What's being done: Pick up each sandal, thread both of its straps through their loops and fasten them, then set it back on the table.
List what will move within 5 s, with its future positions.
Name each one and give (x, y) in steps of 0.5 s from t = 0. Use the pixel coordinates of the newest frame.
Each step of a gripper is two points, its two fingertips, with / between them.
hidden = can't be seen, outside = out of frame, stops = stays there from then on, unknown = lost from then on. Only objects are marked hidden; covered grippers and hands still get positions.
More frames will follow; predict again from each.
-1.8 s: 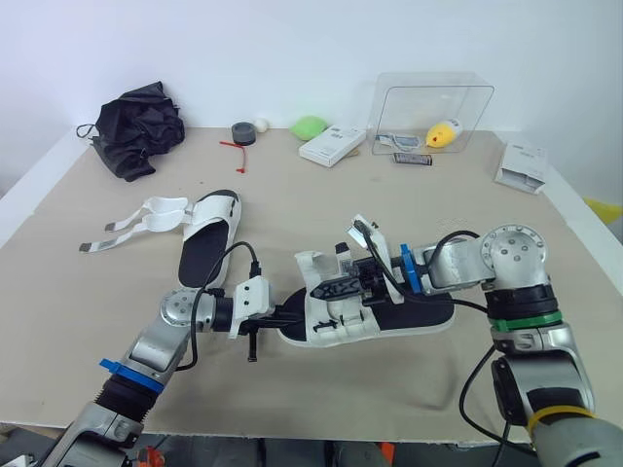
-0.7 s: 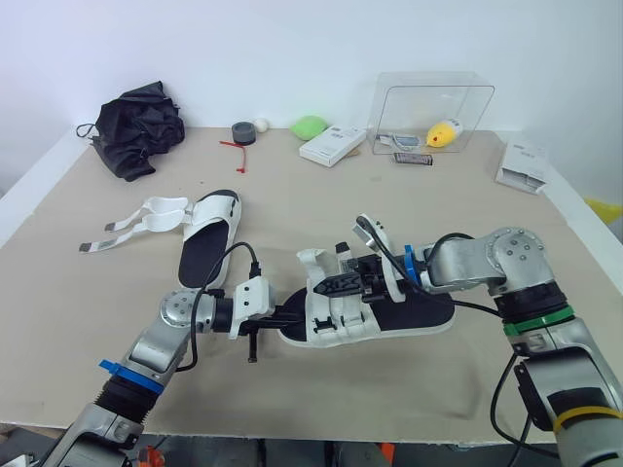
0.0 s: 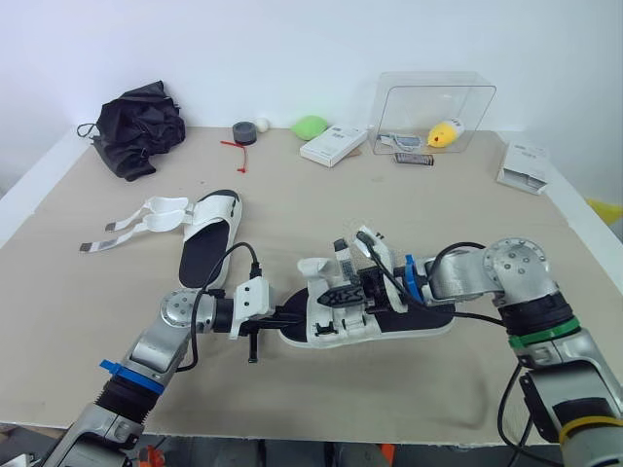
white and black sandal: (362, 308) (362, 308) (362, 308) (362, 308) (362, 308) (362, 308) (362, 308) (361, 308) (359, 307) (354, 301) (350, 297)
right gripper: (316, 300)/(319, 302) (314, 300)/(316, 299) (314, 305)/(316, 302) (316, 318)/(318, 313) (325, 332)/(329, 313) (334, 351)/(340, 317) (335, 373)/(344, 338) (334, 373)/(343, 339) (332, 371)/(342, 338) (328, 362)/(341, 332) (321, 354)/(335, 333)

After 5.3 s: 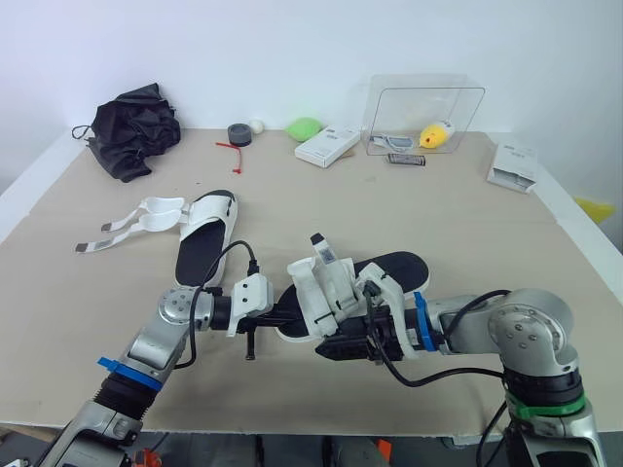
white and black sandal: (348, 295) (353, 297) (347, 299) (344, 293) (341, 287) (334, 286) stops
left gripper: (303, 314)/(303, 318) (306, 317)/(306, 321) (300, 321)/(300, 325) (298, 320)/(298, 324) (296, 319)/(296, 323) (293, 320)/(293, 324) (294, 322)/(294, 326) (301, 310)/(301, 314) (288, 295)/(288, 298) (258, 280)/(258, 284) (247, 257)/(247, 261)
right gripper: (315, 350)/(329, 336) (327, 352)/(334, 346) (309, 302)/(311, 298) (295, 287)/(299, 290) (281, 271)/(286, 282) (276, 274)/(282, 282) (270, 269)/(275, 269) (311, 263)/(316, 252) (362, 274)/(366, 254) (364, 301)/(369, 275) (347, 304)/(357, 286)

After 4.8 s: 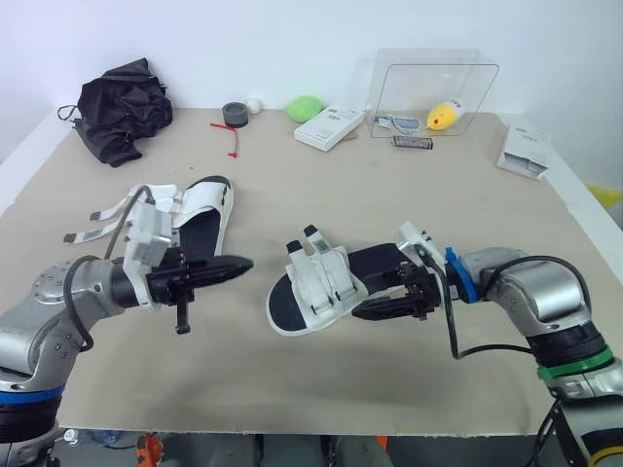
white and black sandal: (339, 285) (345, 276) (413, 231) (428, 237) (410, 236) (403, 234) (406, 233) (408, 234) (414, 237) stops
white and black sandal: (199, 225) (201, 224) (206, 223) (193, 226) (195, 226) (194, 226) (198, 225) (201, 225) (206, 224) (222, 235) (252, 267)
left gripper: (253, 261)/(253, 265) (243, 253)/(243, 257) (257, 251)/(257, 255) (268, 249)/(268, 253) (272, 253)/(272, 257) (232, 231)/(233, 235) (217, 234)/(224, 237) (210, 226)/(230, 232) (215, 214)/(238, 221) (231, 221)/(251, 231) (259, 257)/(271, 277)
right gripper: (351, 312)/(364, 284) (355, 285)/(363, 278) (421, 233)/(426, 226) (418, 229)/(425, 219) (396, 228)/(410, 218) (376, 221)/(391, 202) (341, 246)/(352, 219) (332, 249)/(344, 222) (322, 249)/(338, 221) (321, 249)/(339, 221) (336, 247)/(353, 220)

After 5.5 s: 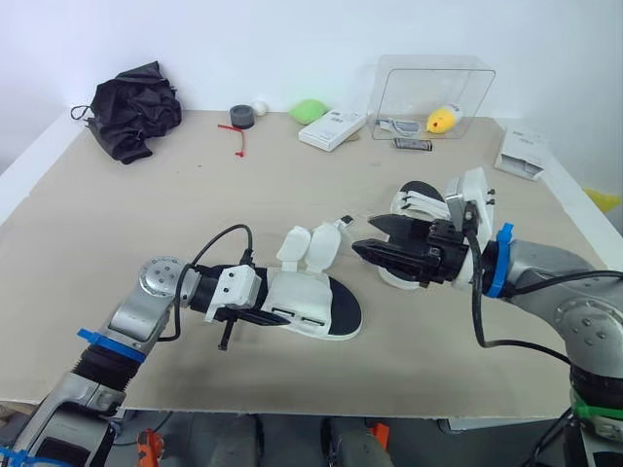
white and black sandal: (414, 233) (412, 233) (411, 232) (409, 231) (403, 230) (399, 230) (400, 230) (395, 230) stops
white and black sandal: (282, 298) (289, 291) (288, 294) (285, 291) (277, 293) (276, 293) (276, 293) (274, 294) stops
left gripper: (287, 292)/(291, 323) (300, 290)/(306, 312) (300, 294)/(307, 317) (298, 291)/(305, 314) (291, 292)/(298, 315) (290, 292)/(297, 315) (264, 279)/(264, 291) (262, 225)/(258, 231) (278, 234)/(266, 248) (288, 208)/(277, 230) (291, 197)/(282, 221)
right gripper: (351, 245)/(368, 220) (365, 291)/(368, 288) (347, 299)/(349, 296) (330, 289)/(331, 284) (319, 292)/(320, 287) (318, 293)/(318, 288) (318, 293)/(318, 288) (315, 294)/(315, 289) (315, 294)/(315, 289) stops

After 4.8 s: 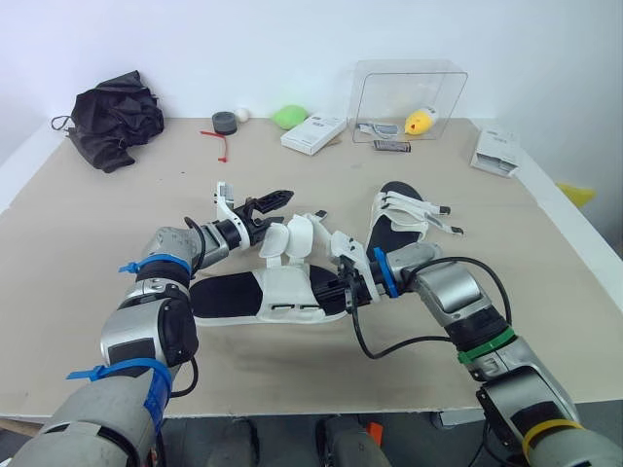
left gripper: (294, 193)/(284, 219) (276, 200)/(266, 223) (294, 212)/(282, 233) (305, 197)/(297, 223) (297, 195)/(289, 221) (304, 209)/(292, 231) (307, 216)/(292, 235) (302, 220)/(286, 238) (305, 222)/(295, 234) (290, 207)/(288, 213) (289, 242)/(287, 248)

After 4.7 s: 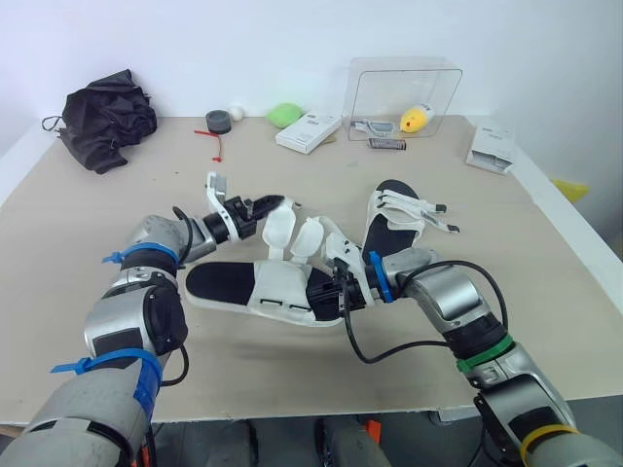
white and black sandal: (270, 289) (267, 290) (267, 290) (267, 290) (266, 290) (266, 290) (265, 291) (265, 293) (254, 306) (256, 304) (258, 302)
left gripper: (284, 197)/(282, 203) (292, 272)/(290, 277) (267, 268)/(265, 275) (282, 252)/(278, 259) (300, 247)/(294, 254) (304, 255)/(295, 263) (306, 272)/(304, 261) (299, 313)/(301, 308) (261, 369)/(270, 357) (264, 373)/(270, 363) (267, 377)/(271, 370)
right gripper: (307, 297)/(307, 292) (304, 301)/(304, 296) (303, 302)/(303, 297) (303, 303)/(303, 298) (302, 303)/(302, 298) (301, 304)/(301, 299) (300, 304)/(300, 299) (300, 305)/(300, 300) (295, 313)/(295, 308) stops

